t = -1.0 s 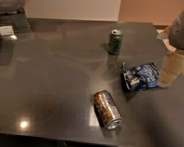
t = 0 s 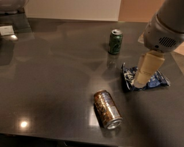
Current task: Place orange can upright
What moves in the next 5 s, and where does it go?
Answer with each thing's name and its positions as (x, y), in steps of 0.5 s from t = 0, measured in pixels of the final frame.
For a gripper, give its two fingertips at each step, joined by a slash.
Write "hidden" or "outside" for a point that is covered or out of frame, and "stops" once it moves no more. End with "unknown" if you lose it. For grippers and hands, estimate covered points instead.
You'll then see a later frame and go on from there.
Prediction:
orange can: (108, 109) (108, 109) (108, 110) (107, 110) (107, 110) (107, 110) (107, 110) (106, 111) (105, 107) (102, 96) (100, 85)
robot gripper: (138, 86)/(139, 41) (121, 89)/(129, 49) (104, 92)/(119, 57) (91, 96)/(115, 66) (86, 102)/(124, 77) (82, 107)/(124, 85) (84, 110)/(120, 91) (89, 111)/(112, 98) (91, 107)/(110, 96) (88, 96)/(105, 85) (85, 85)/(100, 74)

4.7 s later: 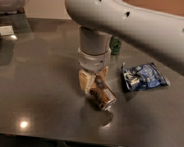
orange can: (101, 92) (99, 81) (97, 73) (94, 69) (92, 66) (89, 64) (87, 64) (89, 67) (90, 69) stops
robot gripper: (87, 93)/(103, 81) (85, 82)/(99, 70) (82, 72)/(94, 61) (80, 67)/(90, 56) (79, 65)/(88, 52) (78, 63)/(86, 50) (77, 63)/(85, 49) (79, 65)/(88, 52) (82, 68)/(90, 55) stops

